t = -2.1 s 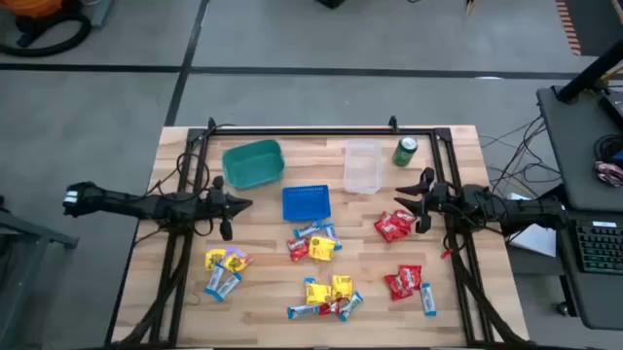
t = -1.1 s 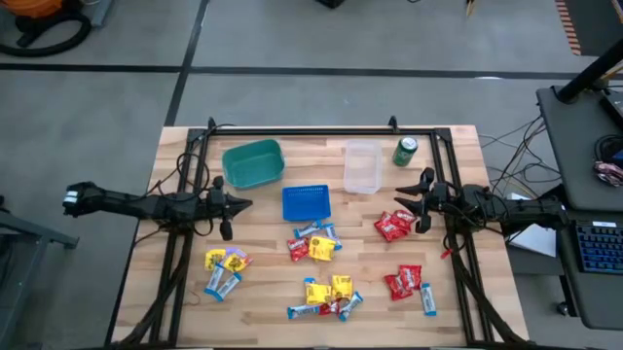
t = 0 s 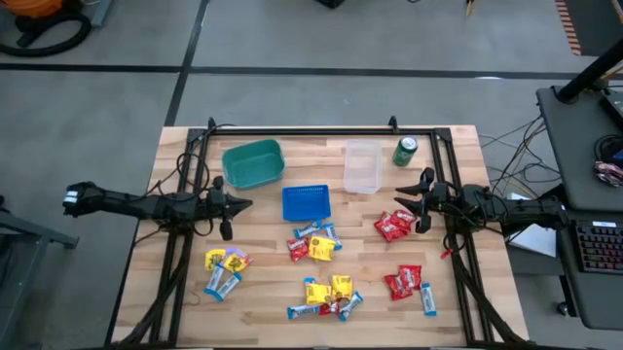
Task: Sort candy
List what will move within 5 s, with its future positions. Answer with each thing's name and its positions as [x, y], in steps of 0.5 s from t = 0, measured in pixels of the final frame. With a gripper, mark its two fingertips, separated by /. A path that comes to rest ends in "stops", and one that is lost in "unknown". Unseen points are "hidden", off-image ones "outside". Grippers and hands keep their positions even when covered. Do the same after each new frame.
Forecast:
yellow candy packet: [237, 261] [237, 261] [237, 261] [237, 261] [237, 261] [237, 261] [237, 261] hidden hidden hidden [247, 242]
robot's left gripper: [252, 203]/[252, 203] [252, 203]/[252, 203] [253, 201]/[253, 201] [222, 235]/[222, 235] [235, 198]/[235, 198] [262, 216]/[262, 216] [247, 240]/[247, 240] [234, 252]/[240, 258] [235, 255]/[240, 261] [239, 258]/[240, 260] [245, 252]/[245, 252]
robot's right gripper: [393, 199]/[394, 192] [393, 199]/[394, 192] [393, 199]/[394, 192] [395, 192]/[396, 187] [399, 183]/[399, 178] stops

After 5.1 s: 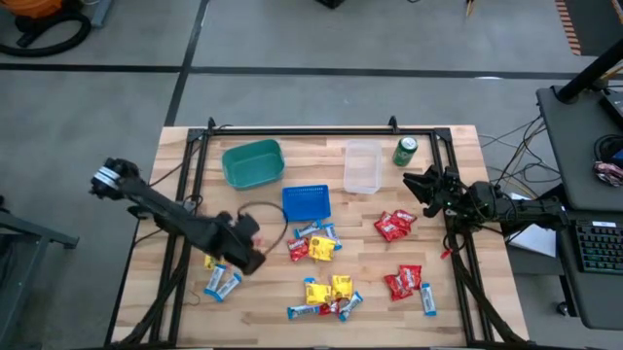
yellow candy packet: [247, 242] hidden hidden [255, 172] stops
robot's left gripper: [251, 237]/[251, 237] [242, 159]/[242, 159] [255, 168]/[255, 168] [256, 172]/[256, 172] [257, 170]/[257, 171] [243, 174]/[247, 180] [260, 224]/[262, 230] [258, 233]/[260, 240] [244, 241]/[245, 245] [239, 221]/[240, 224] [240, 224]/[241, 226]
robot's right gripper: [400, 181]/[401, 177] [400, 181]/[401, 177] [400, 181]/[400, 177] [399, 182]/[400, 178] [399, 182]/[400, 178] [399, 183]/[399, 179] [398, 181]/[399, 176] [384, 196]/[384, 191] [370, 202]/[372, 197] [384, 231]/[389, 227] [384, 238]/[394, 231]

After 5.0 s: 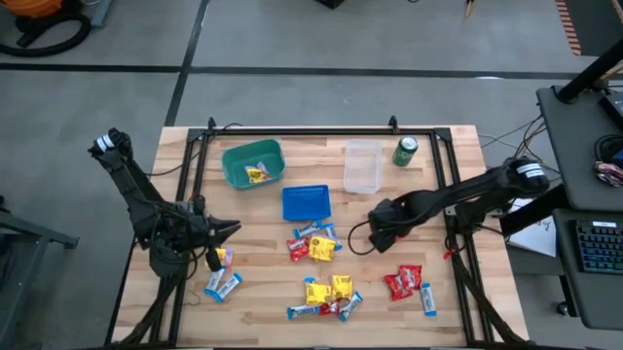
red candy packet: [392, 227] hidden [380, 223] [360, 214] [330, 207] [307, 207] stops
robot's left gripper: [240, 224]/[241, 226] [240, 224]/[241, 227] [240, 221]/[240, 223] [238, 217]/[239, 219] [239, 218]/[240, 221] [241, 223]/[242, 225] [248, 240]/[249, 241] [254, 274]/[254, 275] [227, 290]/[229, 291] [216, 283]/[218, 284] [210, 275]/[218, 278]
robot's right gripper: [384, 238]/[394, 231] [386, 237]/[391, 233] [386, 232]/[386, 232] [364, 218]/[365, 218] [317, 222]/[317, 221] [304, 209]/[306, 204] [299, 209]/[302, 199] stops

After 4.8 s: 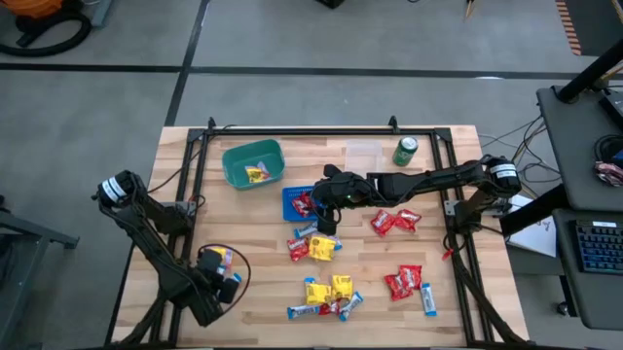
blue and white candy bar: [215, 279] [216, 279] [217, 279] [218, 279] [228, 275] [245, 267] [261, 235] [264, 227] [269, 228] [274, 229] [275, 230]
robot's left gripper: [211, 277]/[215, 279] [210, 273]/[219, 277] [214, 276]/[219, 278] [215, 276]/[218, 277] [225, 276]/[225, 276] [250, 263]/[250, 263] [263, 228]/[263, 228] [265, 222]/[265, 222] [270, 223]/[270, 223] [276, 224]/[276, 224] [278, 225]/[278, 225]
robot's right gripper: [304, 207]/[305, 196] [304, 207]/[305, 196] [304, 207]/[305, 196] [306, 209]/[307, 197] [308, 211]/[309, 199] [308, 211]/[309, 199] [298, 226]/[297, 215] [290, 226]/[290, 215] [285, 230]/[284, 218] stops

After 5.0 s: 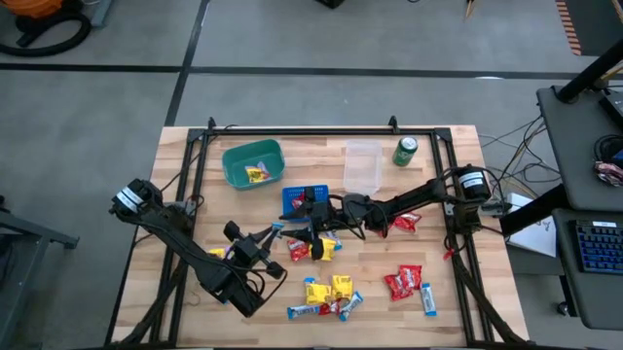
blue and white candy bar: [275, 230] [278, 232] [280, 230] [284, 230] [291, 215] hidden hidden hidden hidden hidden [363, 163]
robot's left gripper: [278, 225]/[278, 225] [279, 228]/[279, 228] [283, 227]/[283, 227] [285, 229]/[287, 231] [278, 225]/[286, 234] [269, 222]/[277, 232] [269, 222]/[276, 232] [267, 230]/[274, 240] [267, 247]/[271, 258] [286, 249]/[289, 259] [294, 243]/[298, 255]
robot's right gripper: [281, 230]/[280, 218] [281, 228]/[280, 216] [281, 232]/[280, 221] [280, 229]/[280, 228] [285, 214]/[285, 213] [343, 153]/[344, 152] [357, 154]/[361, 151] [353, 150]/[359, 145] [340, 188]/[343, 182] [340, 220]/[341, 212] [339, 216]/[341, 209]

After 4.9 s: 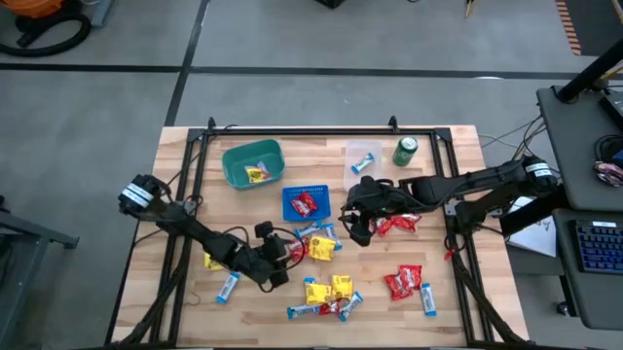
red candy packet: [299, 249] [299, 249] [292, 250] [292, 246] [293, 244] [294, 244] [293, 244] [294, 242] [301, 218] [307, 196] [306, 194]
robot's left gripper: [293, 243]/[296, 254] [293, 244]/[297, 254] [289, 252]/[289, 253] [284, 251]/[284, 251] [292, 247]/[292, 247] [292, 244]/[292, 244] [292, 244]/[292, 244] [290, 242]/[291, 246] [279, 234]/[282, 241] [267, 239]/[270, 245] [267, 242]/[270, 248]
robot's right gripper: [339, 218]/[341, 210] [339, 216]/[341, 209] [335, 218]/[337, 211] [328, 229]/[327, 220] [313, 241]/[311, 232] [300, 245]/[298, 236] [295, 245]/[293, 240] [295, 241]/[295, 241] [302, 209]/[302, 209] [311, 189]/[311, 187] [310, 195]/[312, 187]

